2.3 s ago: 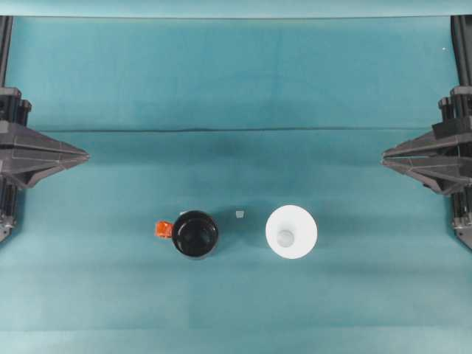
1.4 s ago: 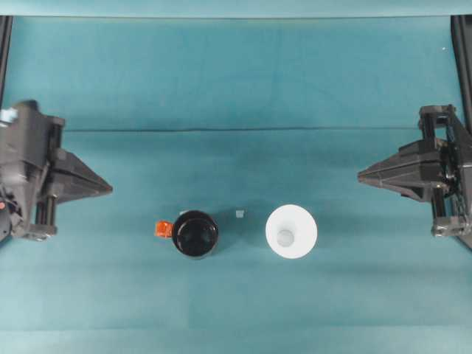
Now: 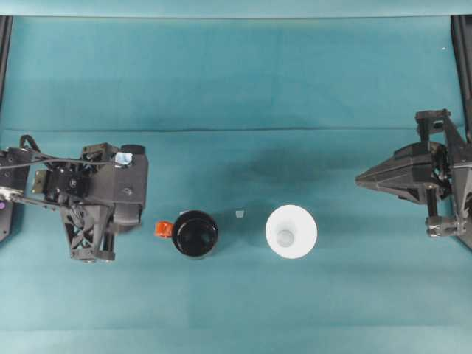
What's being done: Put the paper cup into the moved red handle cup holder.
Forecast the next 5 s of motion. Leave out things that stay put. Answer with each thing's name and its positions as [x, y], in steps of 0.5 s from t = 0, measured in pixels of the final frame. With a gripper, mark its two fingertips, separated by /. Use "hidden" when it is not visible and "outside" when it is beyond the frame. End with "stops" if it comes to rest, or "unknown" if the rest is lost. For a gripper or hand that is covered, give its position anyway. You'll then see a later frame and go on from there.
black cup holder with red handle: [191, 234] [191, 234] [191, 234] [191, 234] [193, 231] [196, 228] [194, 220] [191, 197] [229, 194] [234, 198] [233, 202]
robot's left gripper: [146, 210]/[144, 226] [153, 199]/[146, 248] [172, 208]/[166, 255] [176, 211]/[170, 257] [177, 215]/[172, 253] [177, 228]/[175, 241] [173, 218]/[172, 232] [163, 192]/[161, 207] [211, 191]/[210, 205] [216, 197]/[214, 210] [215, 202]/[214, 215]

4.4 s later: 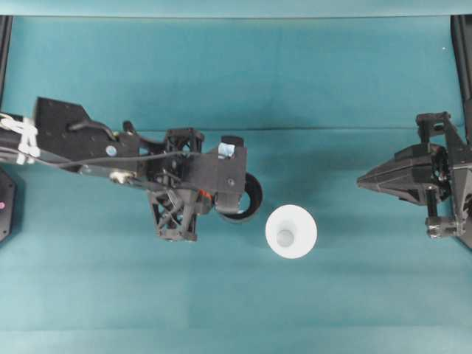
robot's left gripper: [215, 195]/[214, 208] [215, 202]/[214, 215] [214, 204]/[213, 216] [217, 206]/[216, 219] [216, 205]/[215, 217] [217, 203]/[216, 216] [220, 188]/[215, 232] [208, 183]/[203, 228] [167, 166]/[160, 217] [147, 164]/[139, 216] [144, 164]/[136, 216]
robot's right gripper: [362, 180]/[362, 180] [362, 180]/[362, 180] [362, 180]/[362, 180] [362, 179]/[362, 179] [362, 179]/[362, 179] [362, 179]/[362, 179] [362, 179]/[362, 179] [362, 179]/[362, 179] [363, 180]/[363, 180] [355, 185]/[355, 178] [324, 211]/[337, 167]

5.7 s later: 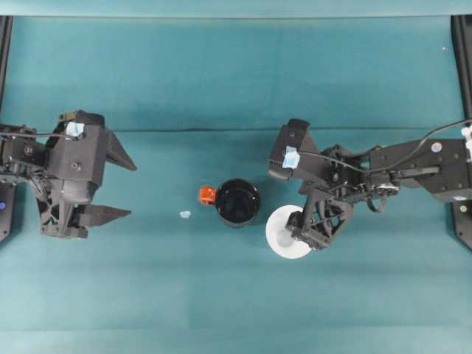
white paper cup: [291, 232] [289, 225] [289, 225] [278, 205] [260, 193] [239, 194] [237, 199] stops
robot's right gripper: [286, 229]/[302, 190] [291, 209]/[294, 201] [291, 208]/[291, 208] [283, 179]/[283, 179] [257, 154]/[257, 154] [239, 167]/[239, 167] [241, 177]/[241, 177] [240, 179]/[240, 179] [237, 183]/[241, 175] [225, 205]/[243, 164] [231, 191]/[246, 146]

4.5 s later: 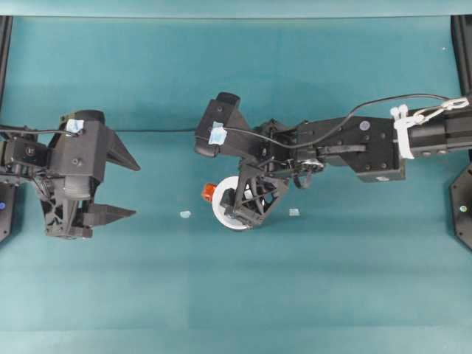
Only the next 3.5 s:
robot's right gripper: [225, 205]/[243, 164] [231, 191]/[246, 146] [252, 186]/[260, 134] [273, 193]/[278, 138] [303, 200]/[305, 146] stops

